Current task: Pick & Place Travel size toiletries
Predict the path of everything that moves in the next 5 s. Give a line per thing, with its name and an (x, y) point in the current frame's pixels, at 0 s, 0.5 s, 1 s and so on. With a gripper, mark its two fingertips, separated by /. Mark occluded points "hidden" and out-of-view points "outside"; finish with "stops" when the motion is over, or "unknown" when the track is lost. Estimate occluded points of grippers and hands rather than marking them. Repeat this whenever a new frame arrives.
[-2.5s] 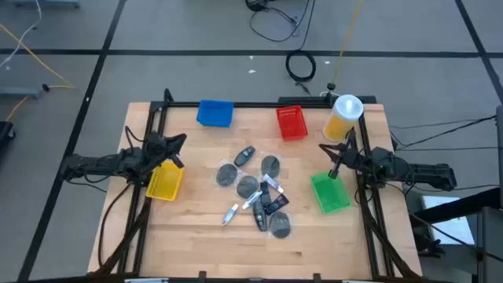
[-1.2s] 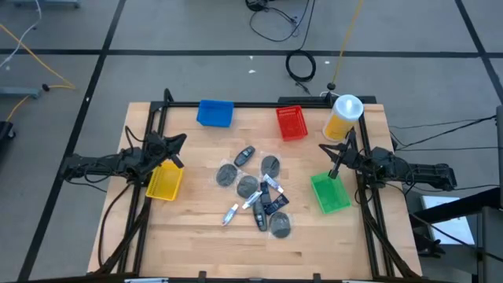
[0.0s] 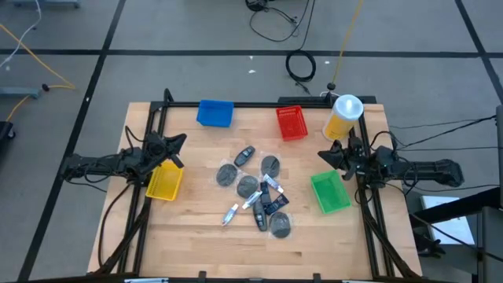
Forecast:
dark navy toiletry tube: (276, 205) (276, 205) (276, 205) (276, 205) (277, 204) (285, 201) (301, 197) (317, 193) (326, 193) stops
robot's right gripper: (316, 157)/(316, 157) (294, 184)/(294, 184) (274, 209)/(272, 199) (277, 213)/(272, 201) (274, 208)/(273, 202) (297, 202)/(298, 199) (329, 184)/(333, 183) (329, 188)/(333, 187) (328, 189)/(335, 186) (313, 189)/(319, 187) (277, 209)/(276, 201)

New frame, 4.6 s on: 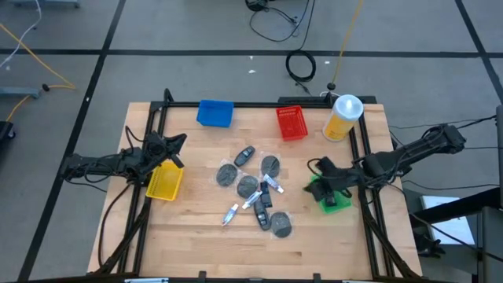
wrapped round gray pad: (281, 225) (281, 225) (280, 225) (281, 227) (284, 226) (287, 203) (288, 199) (289, 200) (289, 200) (286, 184) (281, 161)
robot's right gripper: (303, 189)/(307, 185) (276, 212)/(276, 205) (283, 220)/(286, 211) (285, 222)/(285, 217) (290, 213)/(290, 213) (292, 198)/(292, 198) (290, 212)/(290, 209) (288, 194)/(292, 186) (291, 195)/(293, 191) (288, 191)/(289, 191) (291, 132)/(291, 132)

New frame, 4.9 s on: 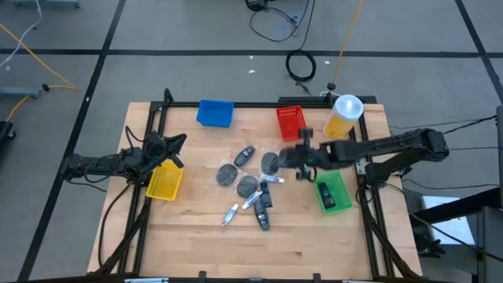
wrapped round gray pad: (281, 161) hidden (291, 126) stops
robot's left gripper: (186, 134)/(186, 135) (186, 134)/(186, 135) (186, 134)/(186, 135) (186, 134)/(186, 135) (186, 134)/(186, 135) (176, 124)/(177, 124) (198, 133)/(199, 134) (235, 142)/(239, 149) (239, 143)/(248, 157) (241, 148)/(250, 161) (241, 147)/(247, 157)
robot's right gripper: (291, 146)/(291, 146) (289, 113)/(289, 113) (290, 119)/(290, 118) (291, 111)/(292, 105) (263, 175)/(263, 168) (266, 181)/(266, 176) stops

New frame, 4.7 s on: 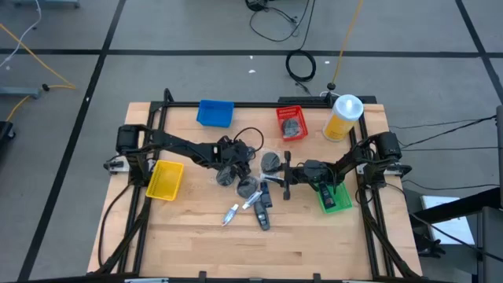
dark gray oval bottle: (244, 156) (242, 154) (239, 151) (238, 150) (238, 149) (238, 148) hidden hidden hidden (216, 113) (216, 113)
robot's left gripper: (240, 149)/(248, 161) (240, 147)/(244, 153) (233, 130)/(236, 134) (233, 140)/(239, 148) (232, 147)/(239, 155) (229, 129)/(234, 136) (212, 103)/(214, 113) (217, 107)/(218, 119) (213, 99)/(215, 111) (229, 142)/(233, 152) (228, 157)/(233, 165)
robot's right gripper: (264, 177)/(265, 172) (264, 178)/(265, 173) (264, 178)/(265, 173) (264, 178)/(265, 173) (264, 178)/(265, 173) (264, 178)/(265, 173) (264, 178)/(265, 173) (264, 178)/(265, 173) (264, 178)/(265, 173) (273, 180)/(273, 175) (285, 174)/(286, 169)

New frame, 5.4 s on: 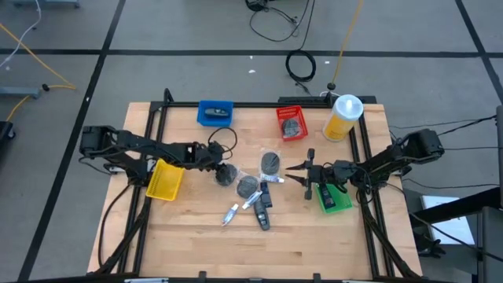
wrapped round gray pad: (226, 175) (232, 177) (216, 174) (200, 172) hidden hidden hidden hidden hidden (183, 182) (186, 182)
yellow plastic basket: (165, 180) (165, 180) (165, 180) (165, 180) (165, 180) (165, 180) (165, 180) (169, 181) (175, 182) (180, 183) (183, 182)
robot's left gripper: (221, 160)/(228, 167) (228, 169)/(231, 172) (232, 170)/(232, 170) (209, 163)/(209, 163) (163, 158)/(163, 158) (164, 163)/(164, 164) (163, 164)/(167, 165) (170, 173)/(177, 177) (172, 177)/(172, 178) (182, 169)/(182, 169) (183, 168)/(183, 168)

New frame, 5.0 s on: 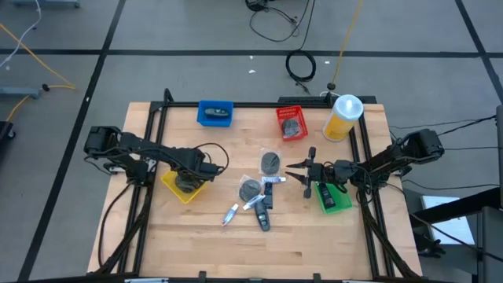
wrapped round gray pad: (186, 182) hidden hidden hidden hidden hidden (194, 172) stops
yellow plastic basket: (183, 182) (193, 171) stops
robot's left gripper: (183, 168)/(183, 168) (205, 163)/(205, 163) (197, 166)/(197, 167) (185, 168)/(185, 168) (185, 164)/(185, 165) (224, 161)/(224, 162) (243, 161)/(247, 170) (251, 169)/(254, 179) (250, 198)/(247, 210) (249, 194)/(248, 206) (251, 189)/(251, 201)

